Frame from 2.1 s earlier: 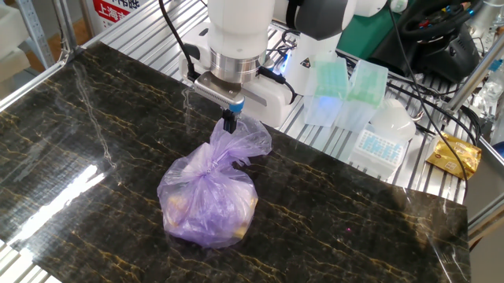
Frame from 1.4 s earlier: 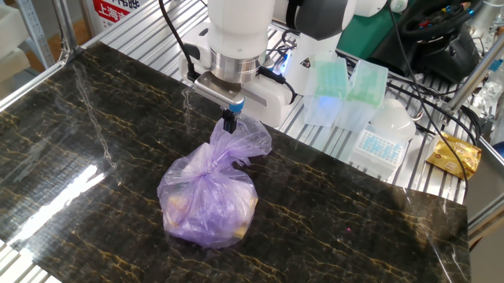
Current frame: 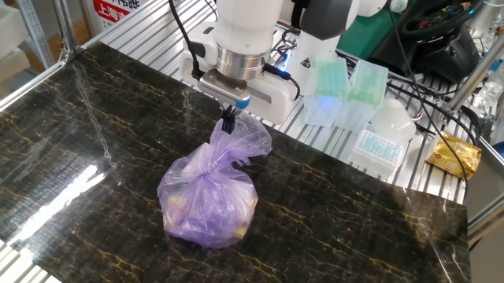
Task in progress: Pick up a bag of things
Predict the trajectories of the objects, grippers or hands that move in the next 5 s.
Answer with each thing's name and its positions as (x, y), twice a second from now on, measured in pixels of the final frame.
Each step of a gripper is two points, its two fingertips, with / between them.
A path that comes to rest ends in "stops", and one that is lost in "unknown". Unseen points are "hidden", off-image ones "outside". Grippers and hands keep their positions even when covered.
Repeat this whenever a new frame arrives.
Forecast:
gripper: (228, 131)/(228, 131) (228, 131)/(228, 131) (228, 132)/(228, 132) (226, 134)/(226, 134) (225, 136)/(225, 136) (225, 141)/(225, 141) (219, 148)/(219, 148) (210, 153)/(210, 153) (203, 154)/(203, 154) stops

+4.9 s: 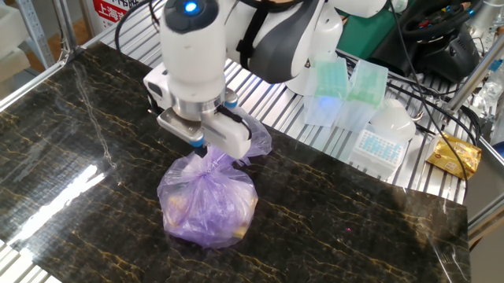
gripper: (202, 155)/(202, 155) (202, 154)/(202, 154) (201, 154)/(201, 154) (201, 160)/(201, 160) (210, 170)/(210, 170) (209, 168)/(209, 168) (209, 168)/(209, 168) (209, 168)/(209, 168) (209, 168)/(209, 168) (191, 163)/(223, 181) (187, 175)/(219, 191)

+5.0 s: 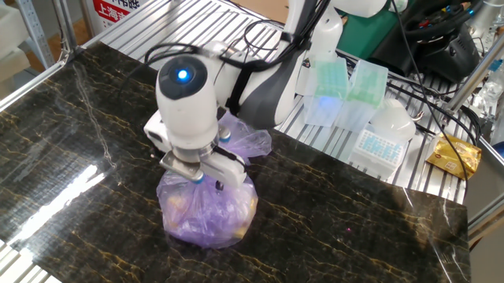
filled purple plastic bag: (212, 191) (212, 192) (212, 192) (212, 192) (212, 192) (213, 192) (213, 191) (213, 191) (215, 189) (217, 182) (220, 169)
gripper: (187, 174)/(219, 190) (188, 176)/(219, 192) (193, 171)/(223, 188) (194, 174)/(224, 190) (193, 176)/(223, 192) (193, 176)/(223, 192) (193, 176)/(223, 192) (193, 176)/(223, 192) (209, 179)/(209, 179) (212, 170)/(212, 170) (215, 160)/(215, 160)

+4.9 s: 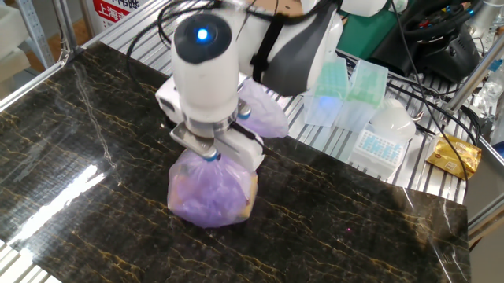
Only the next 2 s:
filled purple plastic bag: (219, 171) (222, 162) (224, 157) stops
gripper: (215, 159)/(215, 159) (220, 147)/(220, 147) (223, 140)/(223, 140) stops

